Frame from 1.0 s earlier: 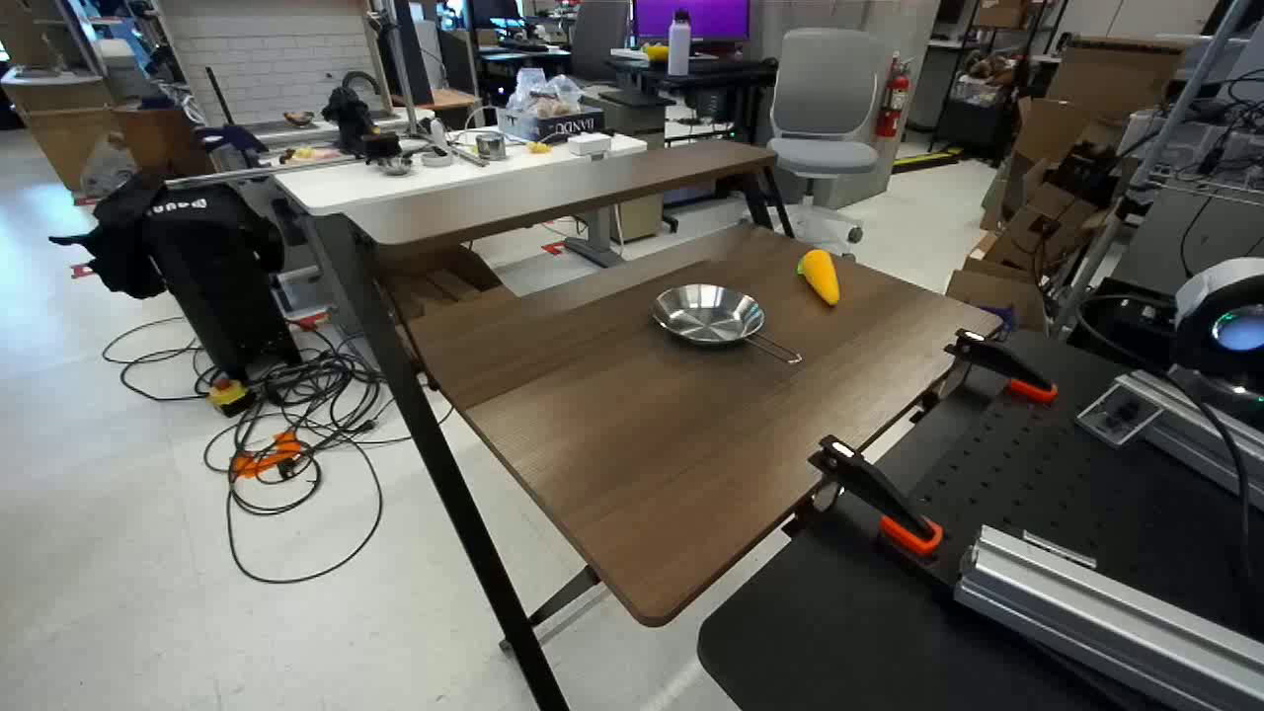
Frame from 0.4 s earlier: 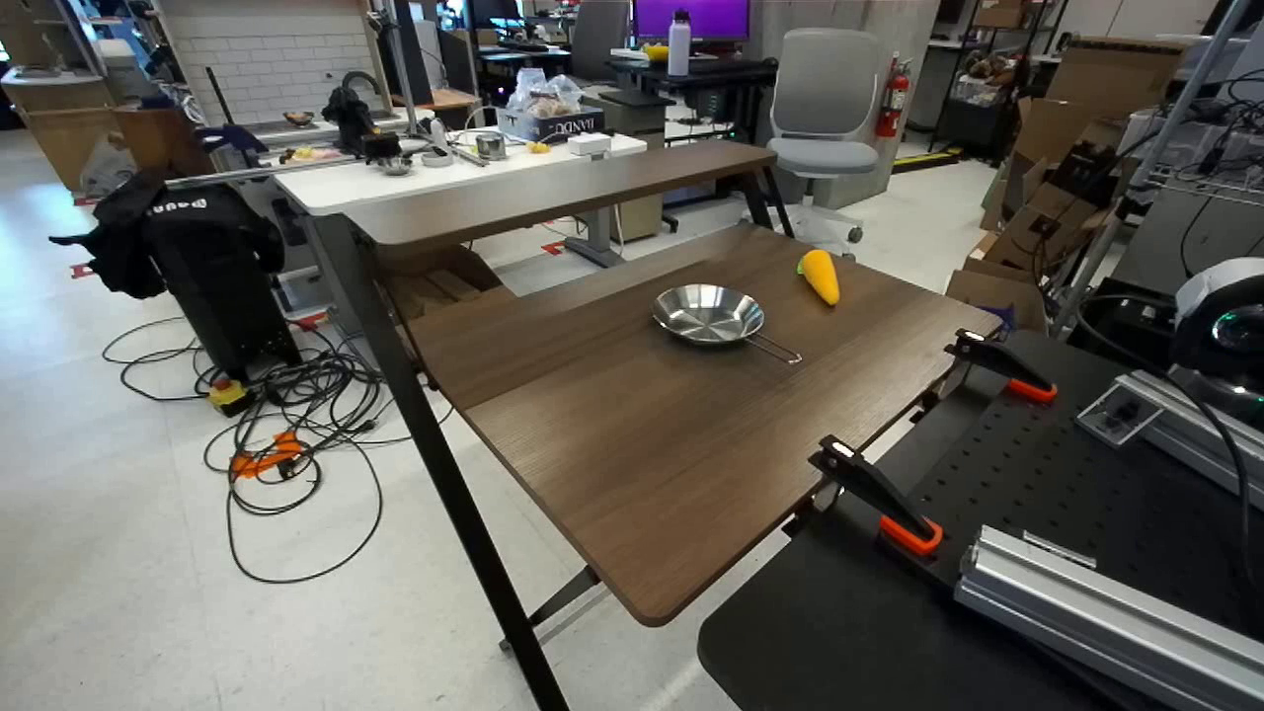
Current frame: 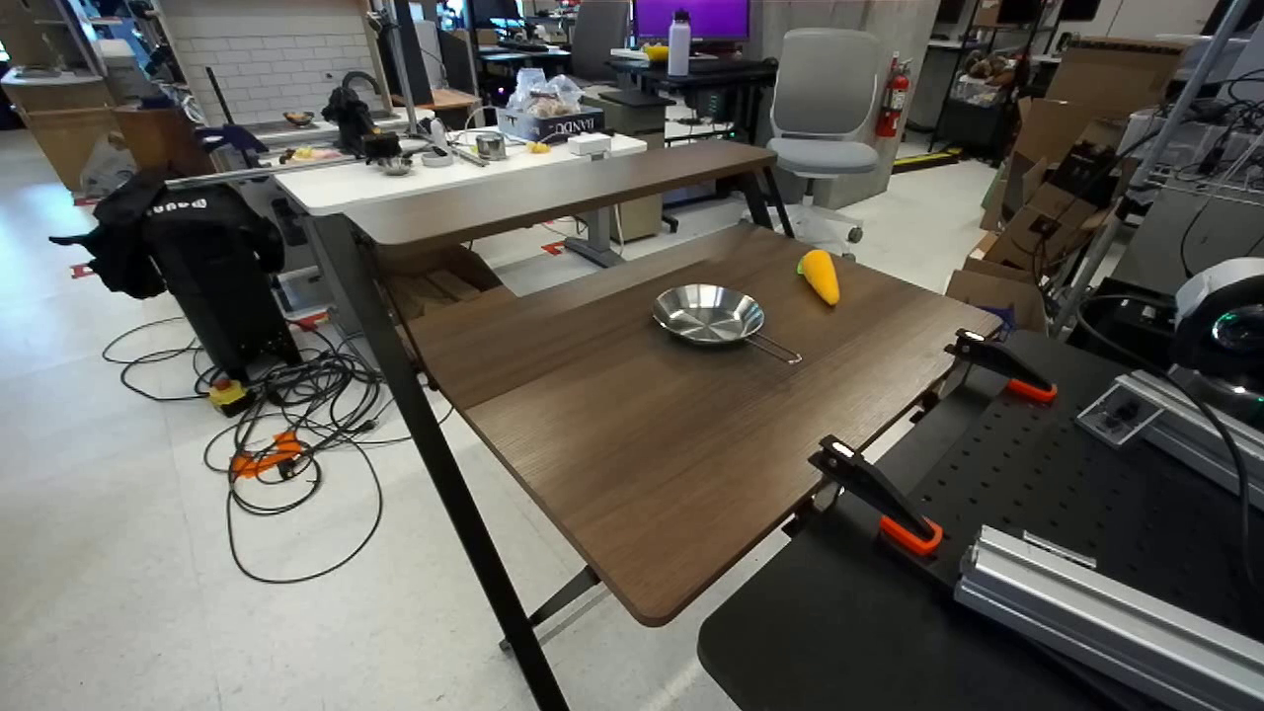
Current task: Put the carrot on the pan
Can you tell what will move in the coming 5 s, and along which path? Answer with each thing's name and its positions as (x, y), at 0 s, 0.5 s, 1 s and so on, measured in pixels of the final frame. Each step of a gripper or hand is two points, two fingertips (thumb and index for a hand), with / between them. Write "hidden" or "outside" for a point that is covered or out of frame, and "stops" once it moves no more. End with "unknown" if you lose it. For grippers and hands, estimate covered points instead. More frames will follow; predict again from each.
orange toy carrot: (820, 277) (820, 277) (820, 277) (820, 277) (820, 277) (820, 277) (820, 277) (820, 277) (817, 275) (800, 261) (782, 248)
human hand: outside (1242, 49)/(1225, 61) (1185, 75)/(1165, 81) (1142, 99)/(1119, 111) (1110, 115)/(1086, 130) (1083, 129)/(1060, 145) (1067, 142)/(1043, 156) (1060, 150)/(1036, 165) (1070, 144)/(1046, 158) (1096, 115)/(1072, 128) (1123, 86)/(1097, 99)
gripper: (1076, 17)/(1019, 21) (1029, 107)/(962, 115) (988, 160)/(917, 167) (952, 182)/(883, 189) (914, 210)/(849, 218) (888, 229)/(828, 238) (870, 245)/(812, 256) (852, 265)/(796, 276) (830, 277)/(803, 282) (815, 277)/(808, 278) (796, 261)/(788, 263)

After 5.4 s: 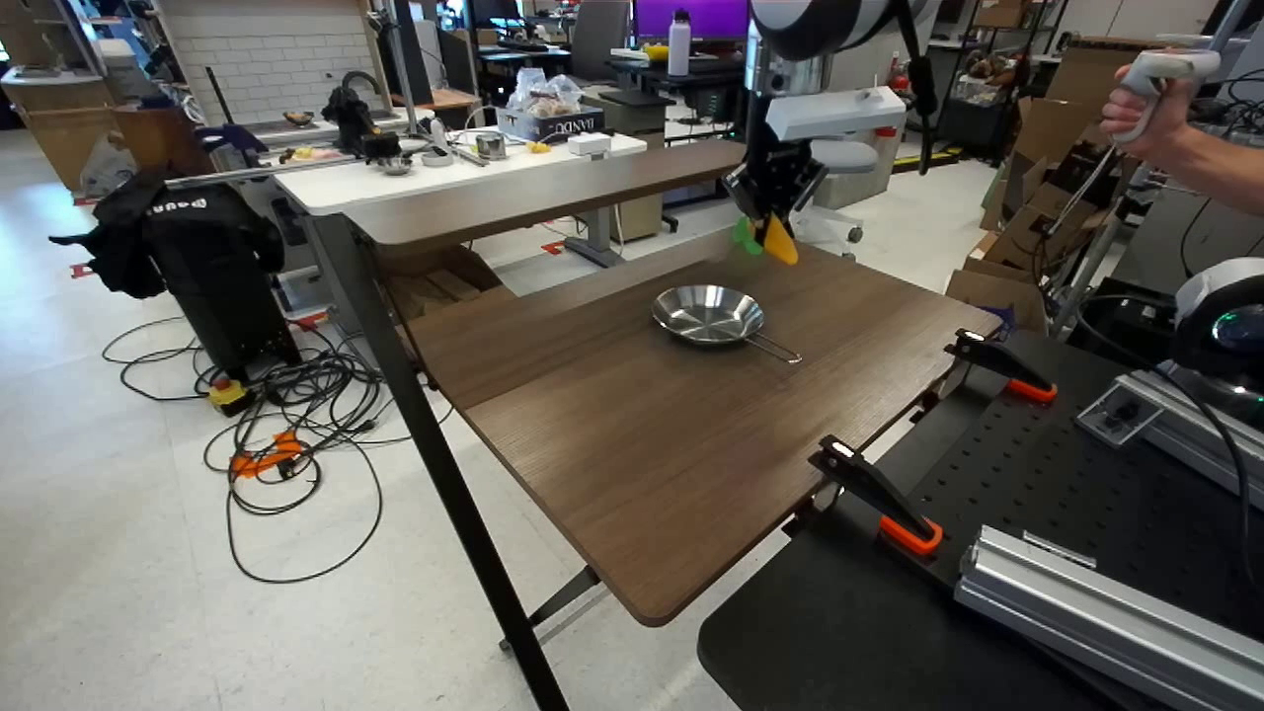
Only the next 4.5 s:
orange toy carrot: (768, 237) (758, 246) (748, 255) (737, 285) (726, 309) stops
human hand: (1144, 63)/(1118, 75) (1115, 83)/(1089, 92) (1086, 102)/(1060, 108) (1080, 103)/(1054, 104) (1087, 95)/(1061, 93) (1129, 84)/(1099, 90) (1184, 64)/(1155, 76) (1226, 46)/(1197, 56) outside outside
gripper: (771, 239)/(763, 241) (747, 241)/(739, 243) (747, 257)/(739, 259) (748, 273)/(737, 277) (763, 270)/(720, 284) (772, 254)/(714, 273) (809, 247)/(750, 270) (846, 216)/(786, 241) (882, 184)/(821, 210) (890, 181)/(829, 207)

